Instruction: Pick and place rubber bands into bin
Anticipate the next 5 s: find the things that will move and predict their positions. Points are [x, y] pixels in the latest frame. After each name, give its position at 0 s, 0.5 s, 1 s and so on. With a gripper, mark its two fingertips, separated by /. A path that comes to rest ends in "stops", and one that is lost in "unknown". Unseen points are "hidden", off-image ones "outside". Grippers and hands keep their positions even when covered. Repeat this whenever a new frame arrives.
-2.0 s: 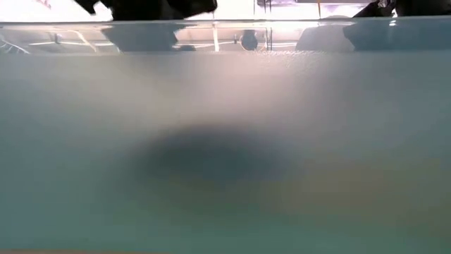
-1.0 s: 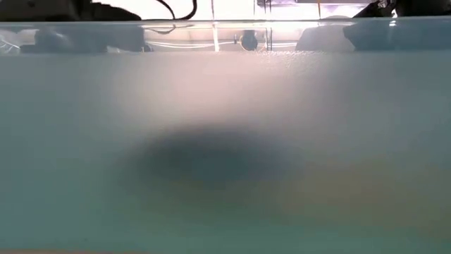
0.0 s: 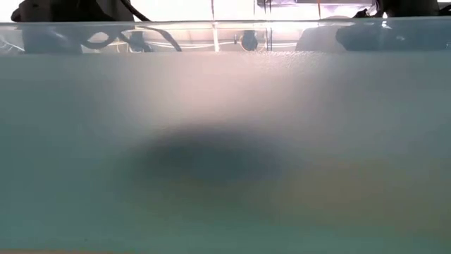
left gripper: [56, 145]/[85, 145] [64, 147]/[77, 147] [67, 148]/[74, 148] [72, 127]/[79, 127] [78, 92]/[85, 92] [130, 26]/[134, 26] [144, 67]/[151, 67] [150, 120]/[157, 120] [142, 121]/[154, 120] [130, 109]/[148, 107] [120, 104]/[142, 101]

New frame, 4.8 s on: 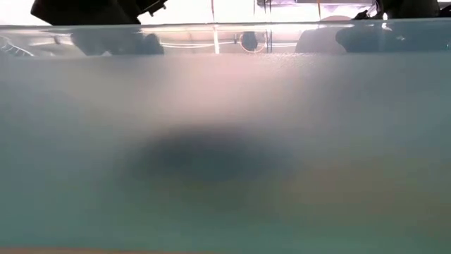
left gripper: [123, 102]/[144, 99] [116, 107]/[139, 104] [115, 112]/[140, 108] [111, 119]/[135, 115] [112, 117]/[137, 114] [74, 120]/[102, 120] [32, 127]/[63, 127] [28, 141]/[60, 141] [34, 144]/[57, 144] [40, 147]/[54, 147] [43, 148]/[52, 148]

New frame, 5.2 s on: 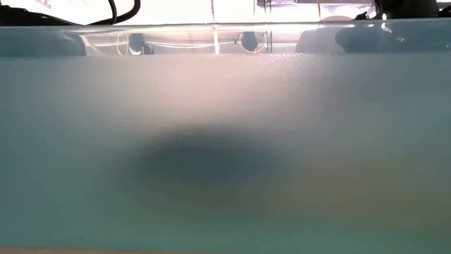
left gripper: [44, 148]/[51, 148] [48, 148]/[55, 148] [20, 83]/[27, 83] [134, 17]/[138, 18] [174, 42]/[179, 42] [187, 89]/[193, 89] [193, 122]/[202, 122] [173, 100]/[192, 100] [161, 21]/[169, 21] [119, 26]/[127, 25] [101, 52]/[111, 50]
right gripper: [345, 113]/[359, 116] [345, 113]/[359, 116] [345, 113]/[359, 116] [345, 113]/[359, 116] [345, 113]/[359, 116] [345, 113]/[359, 116] [345, 113]/[359, 116] [345, 113]/[359, 116] [340, 110]/[357, 114] [341, 107]/[364, 110] [367, 120]/[395, 123]

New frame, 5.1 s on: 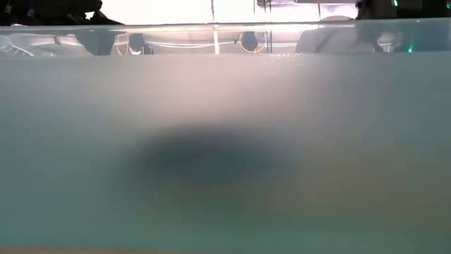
right gripper: [373, 123]/[402, 127] [385, 142]/[412, 144] [389, 148]/[411, 148] [392, 148]/[407, 148] [394, 148]/[403, 148] outside outside outside outside outside [257, 123]/[264, 126]

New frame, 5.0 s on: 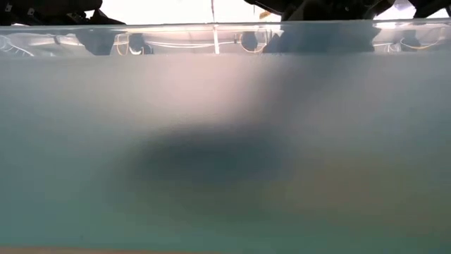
right gripper: [257, 123]/[264, 126] [277, 74]/[293, 77] [314, 57]/[330, 60] [329, 107]/[351, 110] [340, 135]/[364, 139] [346, 143]/[366, 146] [352, 146]/[366, 147] [357, 148]/[366, 148] [358, 148]/[365, 148] [359, 147]/[366, 147] [348, 120]/[355, 120]

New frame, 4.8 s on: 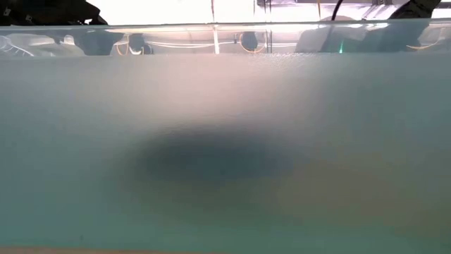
left gripper: [95, 64]/[106, 62] [95, 64]/[106, 62] [95, 64]/[106, 62] [95, 64]/[106, 62] [95, 64]/[106, 62] [95, 64]/[106, 62] [93, 65]/[104, 64] [93, 65]/[104, 64] [89, 75]/[101, 73] [63, 108]/[77, 106] [46, 131]/[60, 131]
right gripper: [359, 145]/[366, 145] [332, 84]/[339, 84] [315, 30]/[322, 30] outside [265, 26]/[271, 26] [253, 98]/[260, 100] [248, 118]/[262, 120] [247, 67]/[262, 65] [306, 28]/[319, 30] [343, 53]/[354, 53] [338, 55]/[351, 55]

